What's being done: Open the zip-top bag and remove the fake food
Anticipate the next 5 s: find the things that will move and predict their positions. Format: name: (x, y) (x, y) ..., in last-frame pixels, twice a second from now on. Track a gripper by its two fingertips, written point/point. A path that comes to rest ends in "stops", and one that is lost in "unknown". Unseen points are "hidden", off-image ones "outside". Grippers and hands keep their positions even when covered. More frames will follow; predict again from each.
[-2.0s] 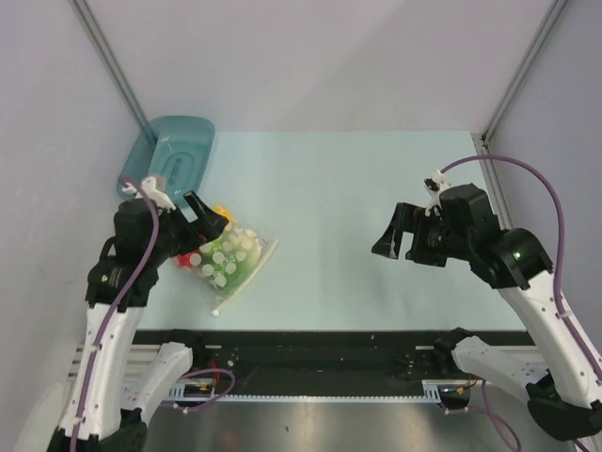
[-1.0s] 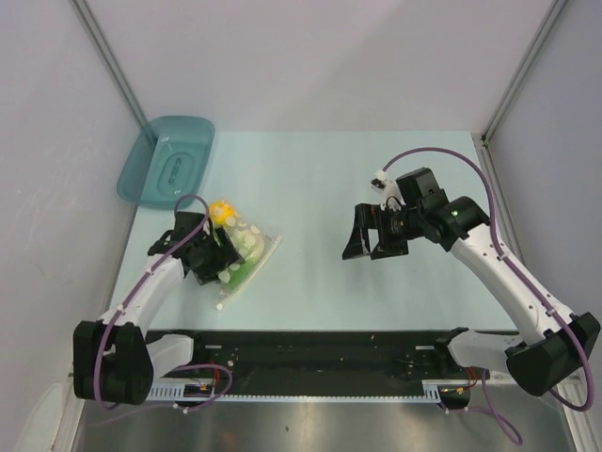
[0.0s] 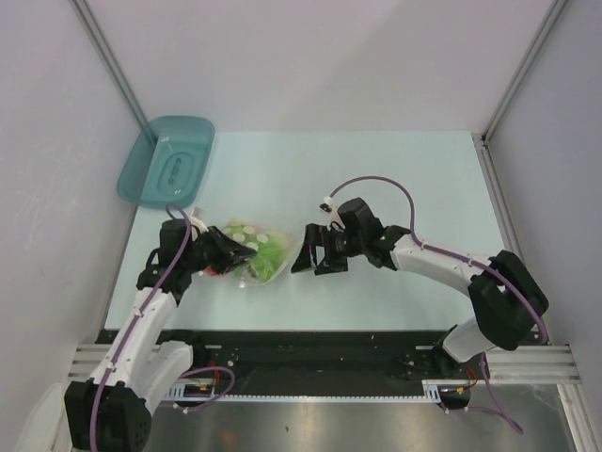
clear polka-dot zip-top bag: (247, 252) (252, 254) (256, 255) (258, 256) (256, 246) (257, 244) (259, 243) (261, 244) (264, 245) (268, 248) (271, 250)
fake lettuce head: (261, 252) (263, 256) (265, 259) (268, 256) (268, 243) (269, 241) (271, 242) (273, 243) (276, 245) (279, 248) (282, 249)
red fake fruit: (214, 265) (221, 256) (228, 247) hidden (225, 253) (226, 250) (227, 245) (234, 241) (239, 242) (241, 246) (243, 250)
robot's left gripper: (253, 254)/(254, 252) (257, 262)/(258, 260) (257, 259)/(258, 257) (246, 276)/(258, 258) (250, 293)/(256, 277) (254, 275)/(256, 267) (258, 265)/(258, 265) (268, 260)/(268, 260) (275, 265)/(275, 265) (280, 268)/(280, 268) (283, 270)/(283, 270)
robot's right gripper: (293, 270)/(314, 272) (289, 263)/(301, 273) (293, 267)/(300, 274) (293, 260)/(293, 260) (299, 236)/(299, 236) (299, 235)/(299, 235) (294, 231)/(303, 242) (279, 271)/(290, 280) (277, 265)/(283, 274) (279, 277)/(285, 285) (282, 279)/(283, 282)

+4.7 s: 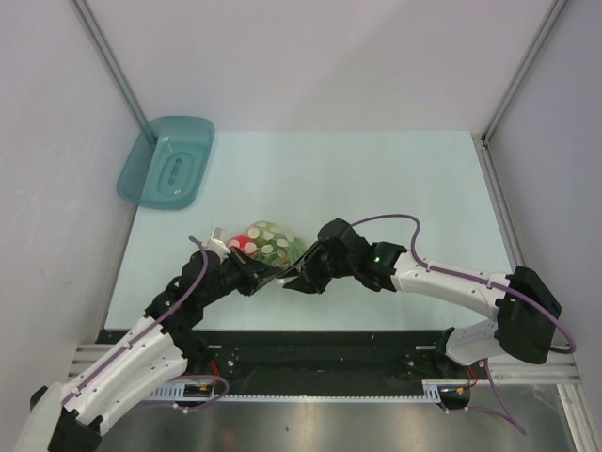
clear polka-dot zip-top bag: (269, 250) (272, 251) (276, 253) (277, 253) (279, 249) (302, 252) (320, 254) (308, 256) stops
fake lettuce head: (280, 249) (283, 250) (286, 251) (288, 251) (290, 247) (309, 247) (325, 246) (311, 248) stops
red fake fruit: (243, 249) (244, 251) (246, 254) (247, 254) (251, 248) (276, 258) (297, 266) (296, 286) (307, 293) stops
round green striped fake melon: hidden hidden hidden hidden hidden hidden (332, 265) (319, 264) (328, 268) stops
robot's left gripper: (281, 269)/(281, 269) (284, 271)/(284, 271) (286, 277)/(286, 277) (289, 286)/(295, 276) (299, 273)/(299, 273) (293, 258)/(293, 258) (287, 249)/(287, 249) (313, 240)/(328, 233) (303, 240)/(325, 247) (298, 244)/(310, 247) (300, 250)/(300, 250)
robot's right gripper: (279, 277)/(284, 284) (285, 281)/(285, 281) (302, 277)/(302, 277) (303, 276)/(303, 276) (307, 270)/(307, 270) (331, 251)/(331, 251) (359, 247)/(359, 247) (336, 229)/(336, 229) (312, 221)/(312, 221) (307, 226)/(307, 226) (315, 213)/(315, 213)

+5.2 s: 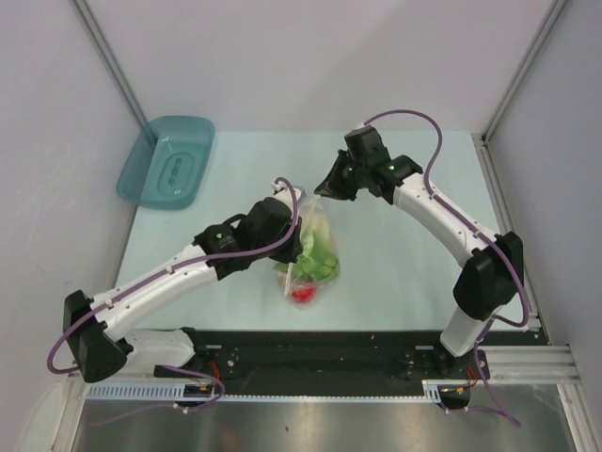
robot's left gripper: (301, 249)/(301, 249) (308, 256)/(308, 256) (301, 255)/(319, 259) (285, 250)/(303, 251) (305, 253)/(306, 253) (311, 252)/(311, 252) (303, 249)/(315, 249) (303, 244)/(309, 243) (306, 242)/(313, 241) stops
robot's right gripper: (319, 191)/(320, 192) (322, 198)/(334, 202) (317, 227)/(330, 233) (318, 228)/(325, 232) (318, 230)/(325, 233) (313, 224)/(321, 228) (317, 227)/(318, 228) (316, 227)/(317, 227) stops

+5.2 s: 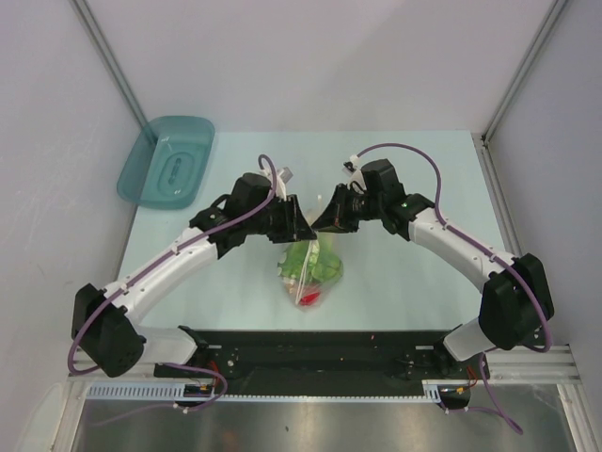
round green striped fake melon: (328, 269) (328, 269) (328, 269) (328, 269) (328, 269) (329, 270) (332, 271) (335, 274) (337, 277) stops
robot's left gripper: (307, 237)/(315, 236) (307, 235)/(312, 234) (311, 241)/(315, 241) (315, 242)/(315, 242) (314, 241)/(314, 241) (306, 233)/(306, 233) (284, 225)/(284, 225) (281, 227)/(292, 227) (317, 221)/(327, 224) (306, 231)/(335, 244) (311, 242)/(334, 253)
robot's right gripper: (312, 228)/(312, 228) (312, 229)/(312, 229) (311, 231)/(311, 231) (315, 235)/(321, 237) (315, 239)/(318, 240) (323, 246)/(323, 246) (352, 237)/(352, 237) (347, 239)/(347, 239) (338, 240)/(338, 240) (335, 243)/(335, 243) (343, 247)/(343, 247)

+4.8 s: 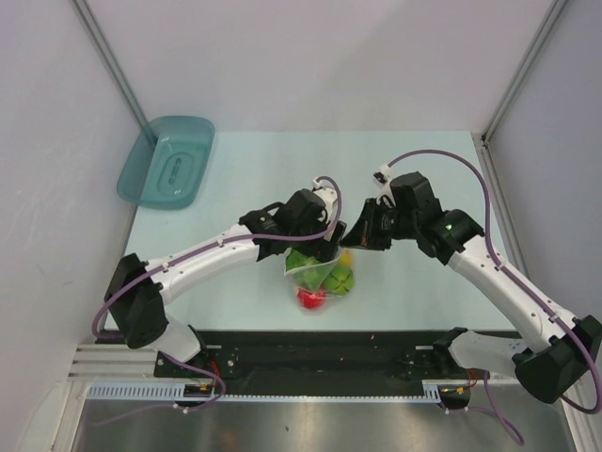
clear polka-dot zip-top bag: (319, 264) (321, 263) (317, 271) (322, 271) (334, 258) (347, 250) (357, 247) (362, 246) (364, 247) (363, 252) (353, 259)
fake lettuce head: (315, 255) (317, 253) (315, 255) (290, 218) (251, 154) (204, 144) (187, 137) stops
red fake fruit: (310, 297) (310, 297) (311, 308) (320, 307) (336, 294) (349, 286) (361, 280) (364, 279) (364, 281) (362, 283) (357, 285)
yellow-orange fake fruit: (341, 259) (342, 261) hidden hidden (340, 247) (363, 243) (369, 234) (374, 235) (375, 236) (367, 237) (351, 238)
round green striped fake melon: (339, 280) (339, 281) (333, 284) (340, 281) (355, 270) (371, 263) (380, 256) (384, 257) (384, 258) (381, 258) (371, 258)
small bumpy green fake fruit: hidden hidden hidden hidden (324, 266) (341, 258) (350, 252) (353, 251) (353, 253) (350, 256) (339, 262)
robot's left gripper: (308, 240)/(335, 254) (323, 249)/(324, 249) (313, 260)/(314, 260) (322, 204)/(324, 204) (244, 142)/(246, 140) (186, 142)/(187, 138) (176, 139)/(175, 136) (176, 156)/(170, 132) (172, 149)/(169, 123) (260, 194)/(275, 180) (334, 235)/(339, 235)
robot's right gripper: (342, 243)/(342, 243) (346, 249)/(346, 249) (358, 239)/(358, 239) (352, 244)/(352, 244) (366, 228)/(366, 228) (374, 219)/(374, 219) (385, 218)/(385, 218) (384, 219)/(384, 219) (380, 227)/(380, 227) (367, 236)/(367, 236) (358, 235)/(358, 235)

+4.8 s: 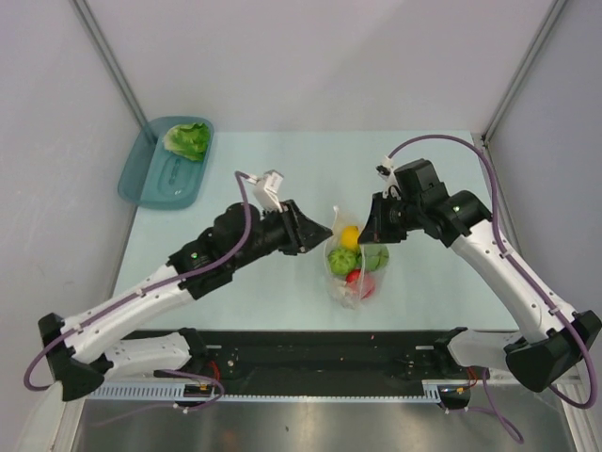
clear polka-dot zip-top bag: (357, 259) (345, 260) (349, 265) (354, 267) (355, 267) (357, 268) (360, 269) (361, 270) (352, 270) (345, 267) (345, 264)
red fake fruit: (360, 283) (350, 288) (347, 289) (346, 290) (340, 288) (340, 287) (341, 286) (340, 288) (331, 291) stops
yellow-orange fake fruit: (352, 238) (349, 239) hidden hidden hidden hidden hidden hidden hidden (350, 258) (351, 257)
round green striped fake melon: (373, 257) (364, 261) (364, 265) (363, 267) (363, 269) (368, 273) (373, 277) (373, 280) (364, 274) (362, 250) (356, 225)
small bumpy green fake fruit: (342, 261) (332, 265) (338, 267) hidden hidden hidden hidden hidden (331, 271) (331, 266) (332, 264)
robot's left gripper: (323, 230)/(330, 230) (348, 242)/(350, 243) (355, 257)/(358, 259) (359, 258)/(374, 264) (355, 263)/(379, 273) (362, 264)/(386, 274) (362, 272)/(387, 284) (371, 277)/(387, 285) (350, 269)/(370, 282) (356, 244)/(377, 259) (359, 232)/(380, 248)
robot's right gripper: (360, 240)/(360, 240) (356, 227)/(356, 227) (363, 239)/(363, 239) (377, 244)/(377, 244) (386, 256)/(386, 256) (390, 266)/(390, 266) (397, 265)/(397, 265) (397, 264)/(397, 264) (396, 264)/(396, 264) (384, 253)/(384, 253) (382, 252)/(382, 252)

